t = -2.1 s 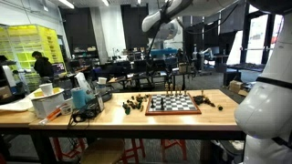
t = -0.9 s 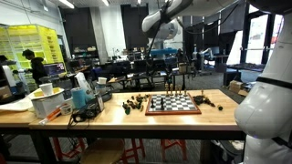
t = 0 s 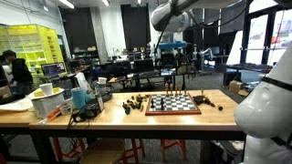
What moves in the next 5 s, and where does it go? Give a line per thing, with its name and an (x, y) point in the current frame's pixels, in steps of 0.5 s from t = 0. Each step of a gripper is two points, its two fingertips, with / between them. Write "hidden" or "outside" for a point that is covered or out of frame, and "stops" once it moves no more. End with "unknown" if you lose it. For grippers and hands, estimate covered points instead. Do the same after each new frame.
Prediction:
gripper: (176, 76)/(161, 78) (189, 74)/(174, 74) (198, 74)/(183, 73) (211, 75)/(196, 73) (212, 75)/(197, 74) (212, 76)/(197, 74) (220, 77)/(206, 74) (220, 77)/(208, 74) (216, 77)/(205, 76) (214, 81)/(203, 80) (214, 81)/(203, 80)

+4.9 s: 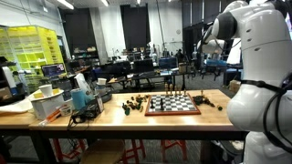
gripper: (214, 81)/(203, 80) (214, 81)/(203, 80) (213, 82)/(202, 81) (210, 86)/(200, 85) (208, 88)/(198, 86) (205, 88)/(195, 87) (204, 90)/(198, 89) (204, 90)/(201, 90) (206, 90)/(199, 89) (208, 90)/(201, 89) (206, 91)/(205, 91)

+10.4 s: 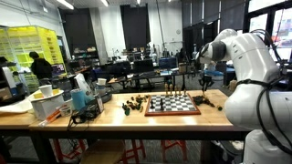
light wooden chess pawn: (203, 93) (198, 89) (190, 87) (187, 87) (184, 87) (183, 88) (183, 89) (183, 91) stops
gripper: (205, 91)/(203, 91) (202, 88)/(200, 88) (193, 83)/(191, 83) (190, 83)/(188, 82) (187, 82)/(185, 82) (184, 84)/(183, 84) (185, 86)/(184, 86) (185, 89)/(183, 88) stops

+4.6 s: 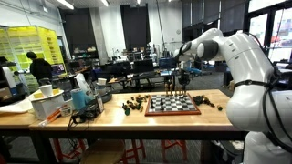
gripper: (184, 90)/(183, 90) (184, 91)/(182, 91) (184, 91)/(182, 91) (184, 91)/(182, 91) (183, 91)/(182, 91) (184, 91)/(180, 91) (186, 90)/(179, 90) (186, 90)/(179, 89) (187, 86)/(180, 86) (190, 85)/(183, 85) (189, 85)/(183, 85)

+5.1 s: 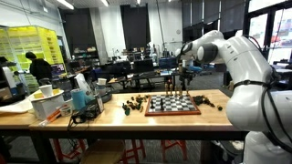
gripper: (188, 85)/(182, 86) (189, 85)/(185, 85) (188, 87)/(185, 86) (188, 88)/(186, 88) (188, 89)/(186, 89) (187, 89)/(187, 89) (186, 89)/(186, 89) (183, 89)/(182, 89) stops

